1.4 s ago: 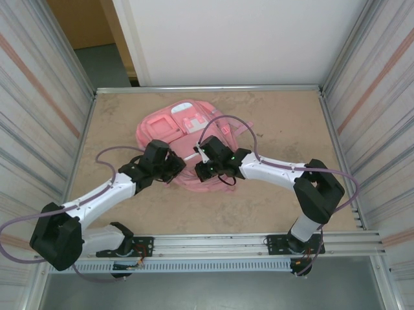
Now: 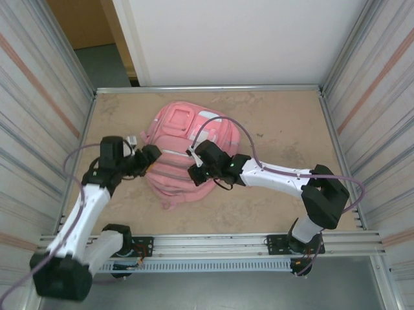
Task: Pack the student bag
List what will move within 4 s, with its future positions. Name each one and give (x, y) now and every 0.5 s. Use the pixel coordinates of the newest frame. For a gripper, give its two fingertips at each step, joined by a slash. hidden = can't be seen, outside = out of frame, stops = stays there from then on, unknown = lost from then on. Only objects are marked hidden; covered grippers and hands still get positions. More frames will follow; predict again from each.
robot's left gripper: (153, 161)/(160, 153) (162, 172)/(170, 163) (167, 167)/(167, 167) (174, 163)/(178, 161) (157, 145)/(175, 137) (129, 157)/(152, 161) (124, 153)/(146, 156) (125, 143)/(146, 144) (125, 144)/(147, 144)
robot's right gripper: (190, 172)/(190, 172) (180, 180)/(180, 179) (196, 175)/(196, 174) (208, 164)/(212, 162) (245, 140)/(260, 137) (288, 143)/(311, 152) (274, 150)/(297, 152) (280, 144)/(302, 147) (278, 143)/(300, 145)

